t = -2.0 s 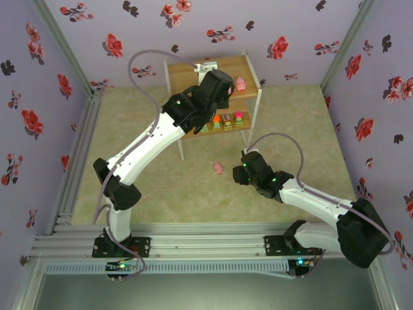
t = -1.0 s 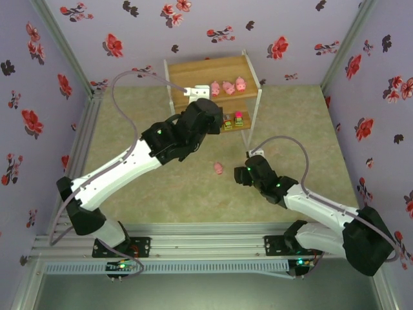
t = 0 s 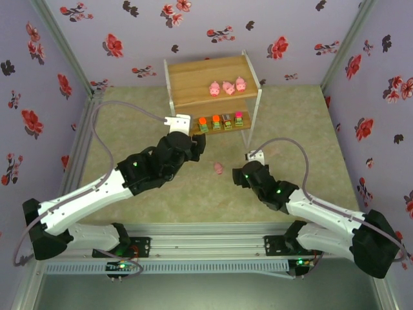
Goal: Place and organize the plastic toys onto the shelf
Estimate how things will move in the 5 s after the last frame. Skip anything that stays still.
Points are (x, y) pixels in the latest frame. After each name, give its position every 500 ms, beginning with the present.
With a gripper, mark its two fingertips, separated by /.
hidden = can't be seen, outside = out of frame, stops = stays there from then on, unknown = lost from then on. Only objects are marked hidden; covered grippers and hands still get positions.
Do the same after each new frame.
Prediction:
robot's left gripper: (187, 132)/(201, 133) (188, 144)/(202, 147) (185, 154)/(200, 158) (183, 161)/(197, 165) (182, 165)/(196, 169) (178, 170)/(192, 175) (176, 172)/(190, 176) (178, 173)/(192, 177) stops
robot's right gripper: (238, 169)/(256, 167) (235, 170)/(254, 167) (233, 170)/(252, 167) (231, 173)/(250, 170) (229, 173)/(247, 170) (226, 174)/(245, 170) (218, 173)/(237, 170) (211, 172)/(230, 169) (213, 174)/(232, 170) (214, 172)/(230, 170) (214, 174)/(227, 171)

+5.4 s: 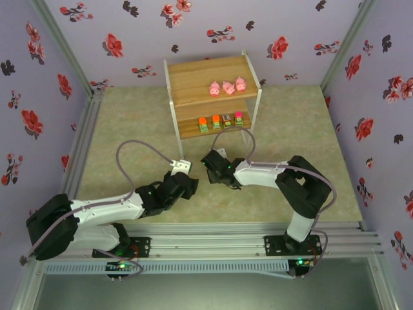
robot's right gripper: (214, 173)/(226, 170) (214, 172)/(225, 169) (215, 171)/(223, 169) (215, 170)/(222, 168) (216, 170)/(221, 168) (216, 166)/(222, 165) (221, 165)/(225, 164) (215, 155)/(220, 154) (211, 146)/(216, 144) (205, 132)/(210, 131) (196, 119)/(201, 118)

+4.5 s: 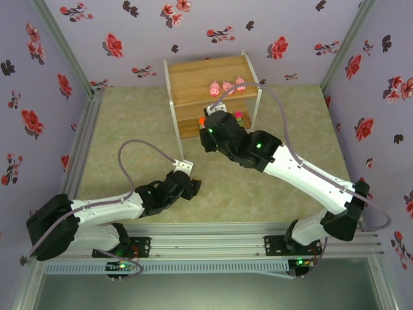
robot's right gripper: (205, 132)/(210, 131) (196, 119)/(201, 117) (186, 105)/(192, 103) (191, 95)/(197, 94) (192, 94)/(198, 93) (191, 94)/(198, 93) (189, 94)/(198, 92) (189, 95)/(199, 93) (188, 93)/(200, 90) (188, 93)/(201, 90) (191, 93)/(207, 89)

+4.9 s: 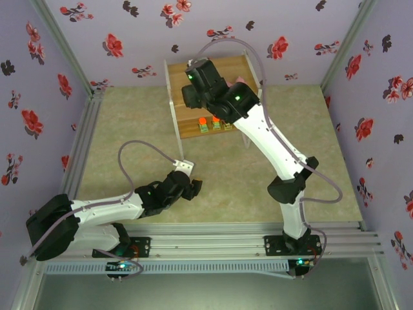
robot's left gripper: (185, 174)/(199, 179) (187, 166)/(201, 172) (184, 164)/(199, 171) (175, 160)/(195, 169) (169, 156)/(192, 166) (156, 153)/(181, 159) (145, 150)/(171, 154) (133, 148)/(160, 150) (121, 149)/(147, 148) (115, 148)/(140, 146) (110, 152)/(132, 149)
robot's right gripper: (189, 93)/(204, 89) (201, 99)/(219, 94) (212, 111)/(231, 106) (218, 129)/(243, 122) (226, 137)/(253, 130) (247, 139)/(274, 137) (266, 142)/(293, 144) (276, 144)/(303, 150) (279, 147)/(305, 154) (286, 144)/(310, 152) (285, 143)/(308, 149)

